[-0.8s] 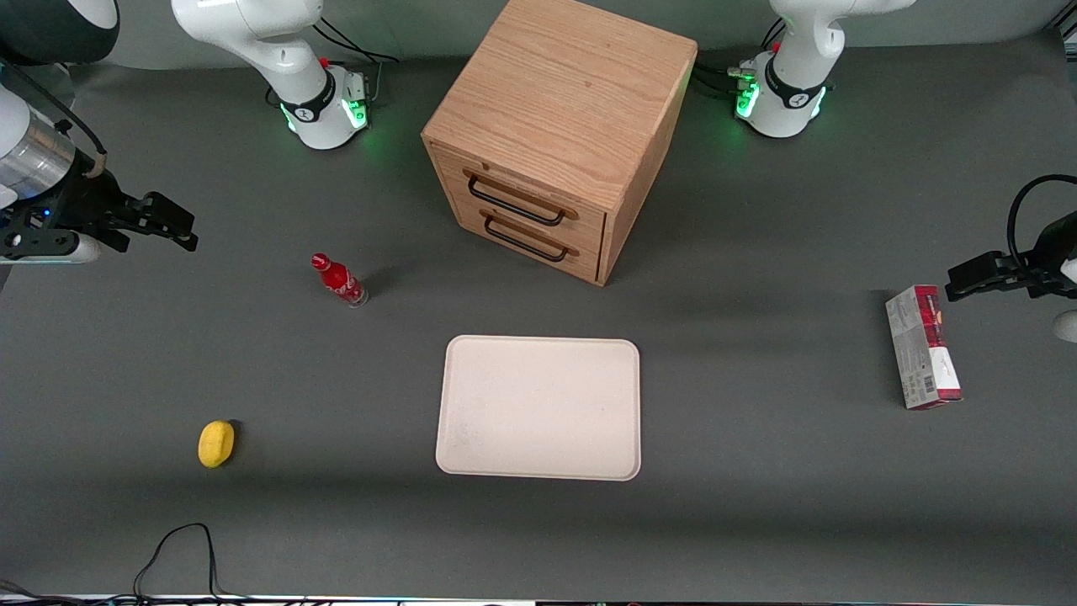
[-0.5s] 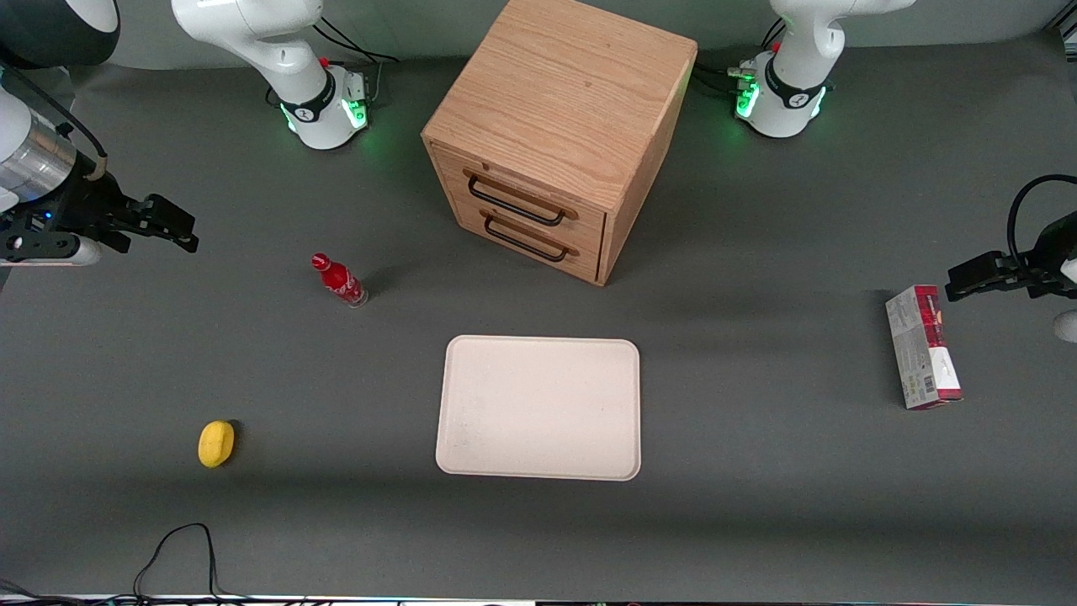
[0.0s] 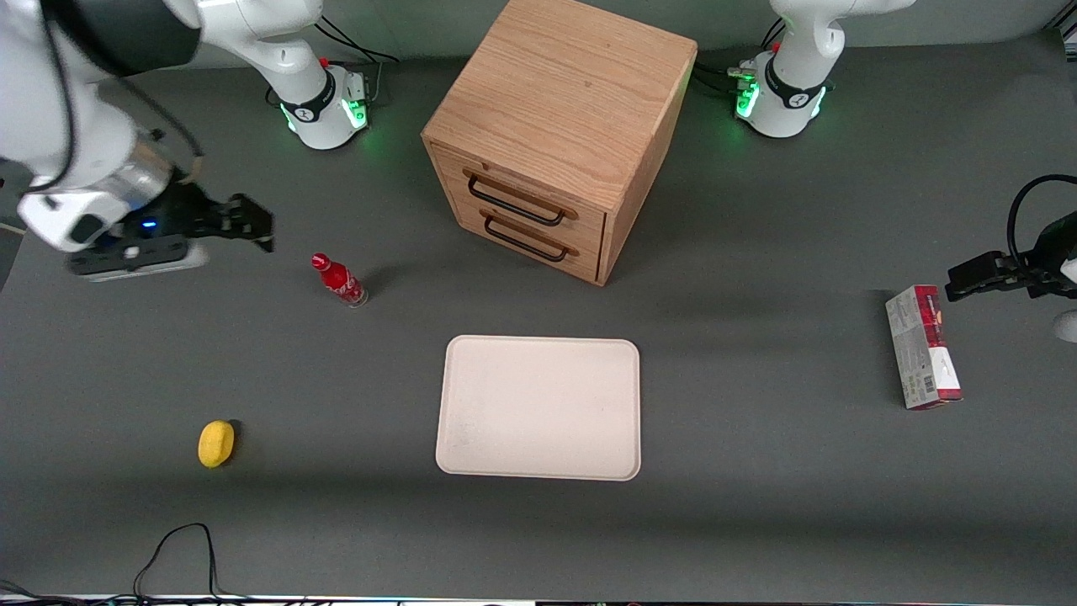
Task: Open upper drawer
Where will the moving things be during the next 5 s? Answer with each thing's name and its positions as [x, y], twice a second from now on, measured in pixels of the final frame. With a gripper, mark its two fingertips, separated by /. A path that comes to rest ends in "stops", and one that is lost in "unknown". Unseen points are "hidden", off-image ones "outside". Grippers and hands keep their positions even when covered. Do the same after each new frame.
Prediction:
wooden upper drawer with black handle: [550, 138] [550, 138] [550, 138] [550, 138] [550, 138] [550, 138] [537, 161] [515, 200] [491, 245] [483, 261] [483, 261]
gripper: [208, 257]/[271, 247] [366, 227]/[423, 194] [466, 205]/[500, 154] [487, 234]/[511, 183] [501, 248]/[523, 200] [497, 258]/[519, 211] [481, 281]/[503, 233] [446, 326]/[470, 278] [397, 381]/[423, 332] [387, 397]/[415, 346] [283, 407]/[334, 362]

